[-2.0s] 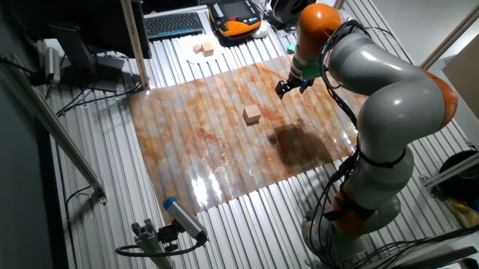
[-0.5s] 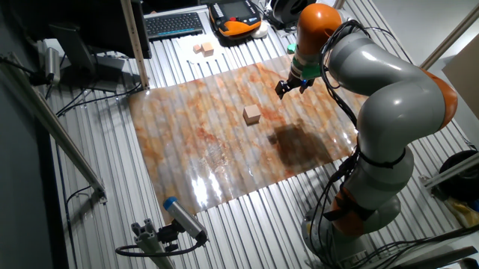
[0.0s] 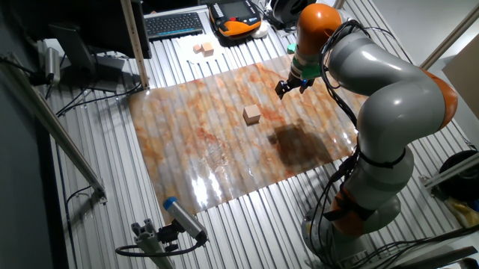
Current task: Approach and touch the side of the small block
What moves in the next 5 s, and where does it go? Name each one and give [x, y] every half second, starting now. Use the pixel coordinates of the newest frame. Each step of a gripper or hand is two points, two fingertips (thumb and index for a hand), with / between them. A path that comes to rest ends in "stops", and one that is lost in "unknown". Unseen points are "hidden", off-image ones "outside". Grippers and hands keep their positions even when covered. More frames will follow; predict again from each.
gripper: [280, 97]/[298, 92] [280, 97]/[298, 92] [282, 97]/[295, 94] [285, 97]/[291, 95] stops

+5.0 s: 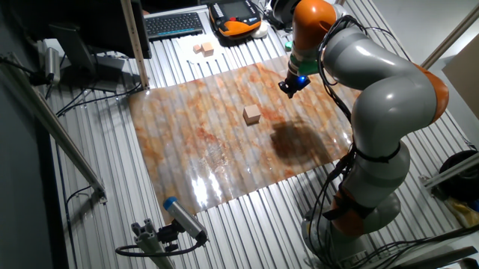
gripper: [288, 96]/[288, 96] [288, 96]/[288, 96] [288, 96]/[288, 96] [288, 96]/[288, 96] [288, 96]/[288, 96] [288, 96]/[288, 96] [288, 96]/[288, 96] [288, 96]/[288, 96] [288, 96]/[288, 96] [288, 96]/[288, 96] [277, 93]/[277, 93]

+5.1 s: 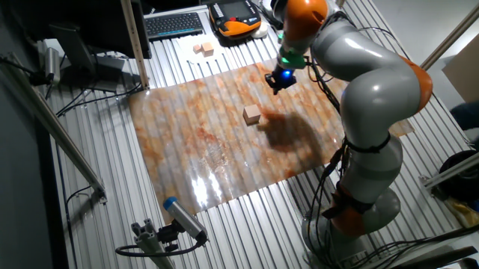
gripper: [275, 93]/[275, 93] [261, 95]/[261, 95] [248, 99]/[248, 99] [239, 102]/[239, 102] [237, 104]/[237, 104] [237, 106]/[237, 106] [238, 110]/[238, 110] [240, 111]/[240, 111] stops

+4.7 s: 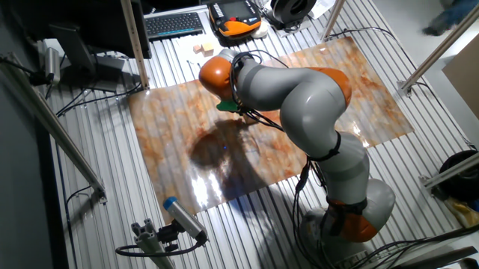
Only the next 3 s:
human hand: outside outside outside outside outside [173, 7]/[174, 12] [183, 10]/[185, 16]

